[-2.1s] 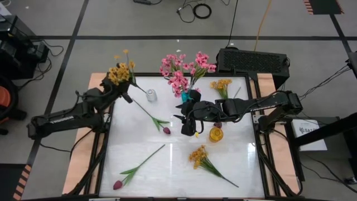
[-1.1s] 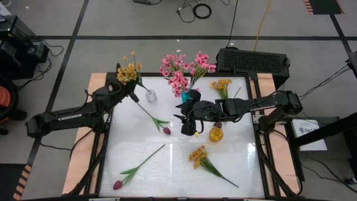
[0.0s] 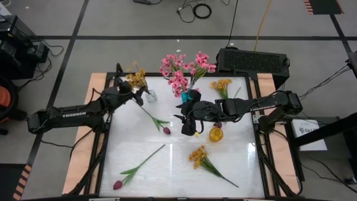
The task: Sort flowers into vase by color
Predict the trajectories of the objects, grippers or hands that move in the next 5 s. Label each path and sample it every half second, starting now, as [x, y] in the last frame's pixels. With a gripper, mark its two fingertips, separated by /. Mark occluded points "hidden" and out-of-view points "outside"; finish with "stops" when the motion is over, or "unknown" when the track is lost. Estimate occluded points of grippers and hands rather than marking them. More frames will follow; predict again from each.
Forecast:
yellow flower bunch: [223, 94] [223, 94] [223, 94] [223, 94] [223, 94] [223, 94] [223, 94] [223, 94] [223, 90] [224, 83] [225, 76]
robot's left gripper: [140, 80]/[146, 86] [132, 82]/[139, 89] [127, 85]/[133, 92] [131, 90]/[133, 98] [133, 97]/[133, 106] [138, 98]/[138, 108] [144, 99]/[144, 108] stops
robot's right gripper: [174, 115]/[176, 107] [176, 116]/[178, 109] [177, 118]/[179, 111] [181, 118]/[183, 111] [206, 109]/[210, 103] [223, 108]/[227, 106] [223, 98]/[228, 95] [222, 99]/[230, 95] [223, 98]/[227, 96] [222, 95]/[223, 95] [224, 84]/[224, 84]

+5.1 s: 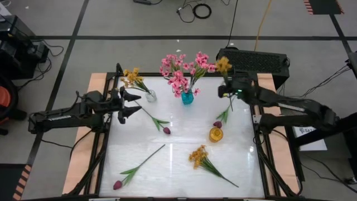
yellow flower bunch: [225, 75] [232, 63] [228, 69] [193, 94] [153, 107] [147, 104] [147, 103] [146, 102] [148, 103] [149, 105] [151, 106]
robot's left gripper: [142, 98]/[142, 107] [142, 96]/[142, 106] [145, 98]/[145, 108] [145, 100]/[144, 111] [152, 112]/[150, 123] [156, 117]/[155, 130] [159, 120]/[159, 130] [159, 123]/[159, 124] [150, 119]/[150, 120] stops
robot's right gripper: [225, 81]/[226, 81] [229, 70]/[230, 70] [224, 79]/[225, 79] [193, 103]/[193, 103] [154, 114]/[154, 113] [150, 110]/[151, 109] [149, 109]/[150, 108] [149, 109]/[149, 108] [149, 114]/[151, 107] [148, 115]/[151, 103] [149, 112]/[150, 106]

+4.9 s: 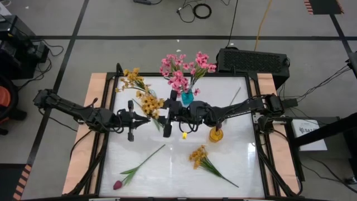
yellow flower bunch: [151, 106] [151, 106] [152, 110] [152, 114] [152, 112] [151, 111] [146, 104] [141, 98] [139, 93] [144, 93] [147, 94]
robot's left gripper: [150, 120]/[150, 121] [149, 116]/[150, 119] [144, 102]/[144, 116] [153, 105]/[155, 120] [154, 106]/[155, 120] [154, 108]/[155, 116] [154, 106]/[155, 113] [151, 107]/[152, 109] [138, 94]/[139, 95] [145, 98]/[145, 99] [152, 101]/[152, 102]
robot's right gripper: [148, 113]/[150, 105] [150, 109]/[150, 109] [153, 111]/[153, 111] [153, 112]/[153, 112] [153, 112]/[153, 112] [153, 112]/[153, 112] [153, 112]/[153, 111] [153, 112]/[153, 110] [153, 112]/[155, 105] stops

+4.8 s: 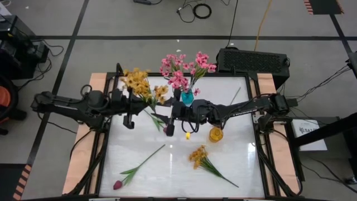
yellow flower bunch: [147, 93] [147, 94] [144, 92] [142, 92] [141, 94] [139, 91] [136, 74] [143, 69] [144, 69] [147, 70] [150, 73]
robot's left gripper: [152, 101]/[152, 102] [152, 102]/[152, 104] [154, 97]/[153, 110] [148, 94]/[149, 103] [150, 99]/[151, 104] [147, 96]/[147, 96] [144, 80]/[145, 81] [145, 73]/[146, 73] [147, 74]/[147, 74] [151, 76]/[151, 77] [150, 77]/[153, 80]
robot's right gripper: [152, 113]/[154, 104] [153, 107]/[153, 106] [153, 103]/[153, 103] [153, 105]/[153, 105] [153, 105]/[153, 105] [154, 109]/[155, 105] [156, 112]/[158, 104] [162, 113]/[164, 105] [168, 115]/[170, 106] stops

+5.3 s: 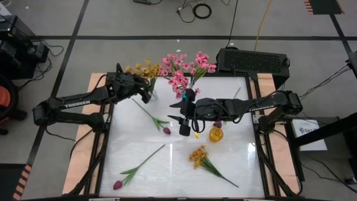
yellow flower bunch: [206, 163] [206, 163] [206, 163] [206, 163] [206, 163] [206, 163] [205, 162] [201, 153] [192, 133] [182, 114] [167, 107]
robot's left gripper: [147, 79]/[152, 85] [139, 79]/[145, 88] [137, 101]/[135, 112] [151, 132]/[148, 145] [158, 135]/[157, 147] [163, 136]/[163, 148] [164, 134]/[165, 147] [165, 135]/[166, 147] [166, 138]/[166, 152] [164, 124]/[166, 139] [164, 113]/[167, 127]
robot's right gripper: [168, 115]/[170, 106] [168, 115]/[170, 106] [171, 124]/[172, 115] [194, 149]/[195, 140] [200, 158]/[202, 150] [210, 174]/[212, 164] [211, 173]/[213, 162] [211, 169]/[211, 168] [200, 153]/[200, 153] [184, 125]/[184, 125] [165, 113]/[165, 113]

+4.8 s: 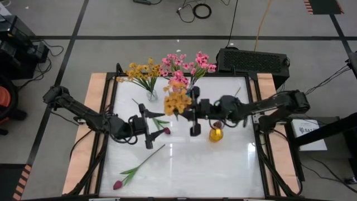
yellow flower bunch: [177, 102] [153, 114] [147, 117] [142, 114] [138, 113] [137, 114] [137, 114] [137, 113] [137, 113] [142, 116] [145, 118]
robot's left gripper: [165, 116]/[168, 130] [162, 117]/[164, 132] [158, 121]/[158, 132] [154, 121]/[154, 122] [149, 119]/[149, 120] [150, 119]/[150, 121] [150, 119]/[150, 120] [150, 118]/[150, 120] [149, 119]/[149, 120] [149, 115]/[150, 125] [150, 118]/[150, 120]
robot's right gripper: [173, 110]/[173, 110] [154, 119]/[154, 118] [151, 122]/[151, 121] [152, 125]/[152, 120] [156, 130]/[155, 119] [154, 125]/[153, 122] [153, 122]/[153, 122] [153, 127]/[153, 118] [153, 121]/[153, 121] stops

